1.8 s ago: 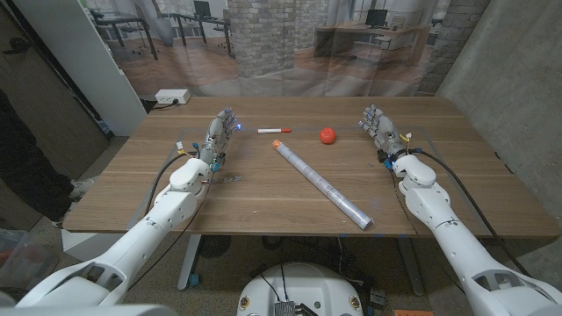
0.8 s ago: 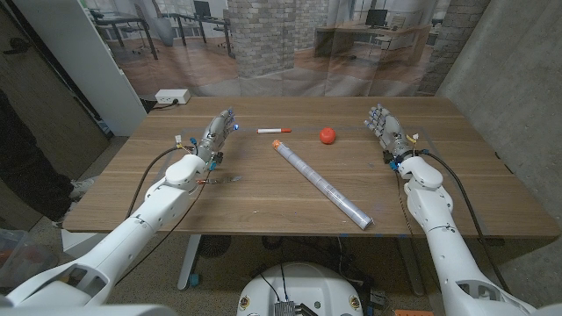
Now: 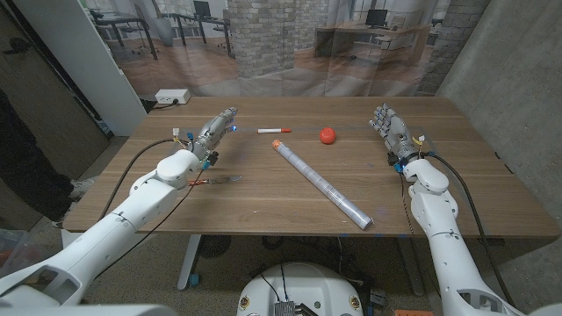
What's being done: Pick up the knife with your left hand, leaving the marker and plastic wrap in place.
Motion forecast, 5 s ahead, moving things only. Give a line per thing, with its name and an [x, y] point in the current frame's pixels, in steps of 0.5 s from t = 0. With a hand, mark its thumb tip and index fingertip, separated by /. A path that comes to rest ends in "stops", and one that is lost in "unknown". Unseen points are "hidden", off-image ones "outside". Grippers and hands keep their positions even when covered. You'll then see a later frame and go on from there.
left hand: [234, 128]/[235, 109] [230, 128]/[235, 110] [227, 131]/[237, 115] [225, 134]/[238, 119] [223, 135]/[240, 122] [220, 136]/[240, 125] [216, 137]/[238, 129] [212, 138]/[236, 133] [209, 138]/[233, 137] [206, 138]/[230, 141] [203, 138]/[226, 145]
right hand: [371, 122]/[384, 104] [371, 120]/[385, 103] [372, 119]/[386, 102] [372, 118]/[386, 101] [377, 118]/[391, 101] [380, 118]/[394, 101] [381, 118]/[396, 101] stops

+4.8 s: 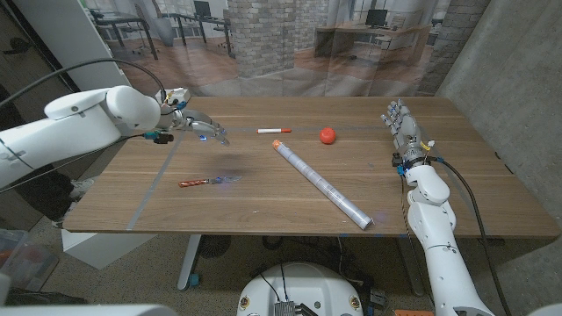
left hand: [204, 138]/[227, 143] [200, 138]/[222, 148] [196, 138]/[214, 151] [192, 140]/[206, 155] [189, 143]/[201, 158] [186, 146]/[197, 162] [182, 150]/[195, 166] [181, 156]/[194, 169] [180, 162]/[193, 173] [179, 167]/[191, 176] [178, 170]/[191, 177]

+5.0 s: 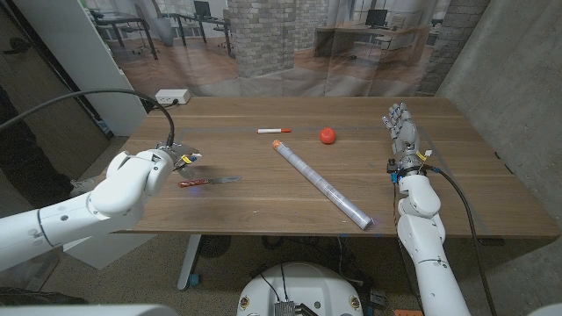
left hand: [178, 169]/[191, 177] [180, 173]/[194, 175] [182, 176]/[197, 172] [184, 179]/[197, 169] [187, 181]/[197, 169] [190, 183]/[198, 169] [193, 183]/[202, 169] [196, 184]/[205, 169] [196, 186]/[206, 171] [197, 186]/[208, 174] [198, 187]/[208, 178]

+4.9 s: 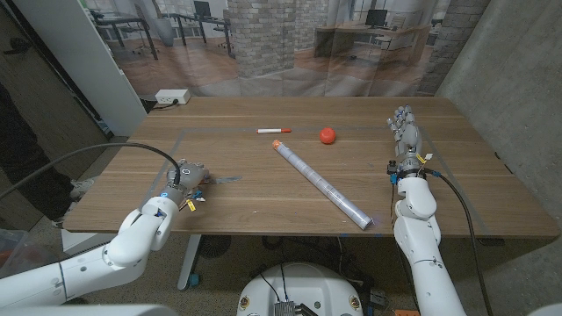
red-handled knife: [209, 182] [209, 182] [208, 185] [207, 187] [209, 183] [212, 180] [212, 182] [213, 184] [215, 183] [214, 176] [213, 169]
left hand: [198, 187]/[208, 177] [198, 187]/[208, 179] [198, 188]/[207, 180] [198, 189]/[205, 182] [198, 188]/[206, 180] [199, 187]/[206, 179] [200, 187]/[207, 180] [201, 187]/[208, 180] [201, 184]/[210, 178] [201, 179]/[210, 172] [201, 173]/[210, 166]

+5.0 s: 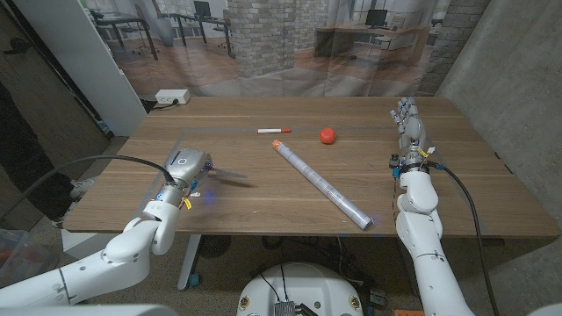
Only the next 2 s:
red-handled knife: [213, 169] [214, 164] [215, 159] [215, 153] [214, 148]
left hand: [201, 173]/[210, 166] [202, 169]/[210, 161] [202, 165]/[211, 156] [201, 160]/[212, 150] [201, 155]/[211, 145]

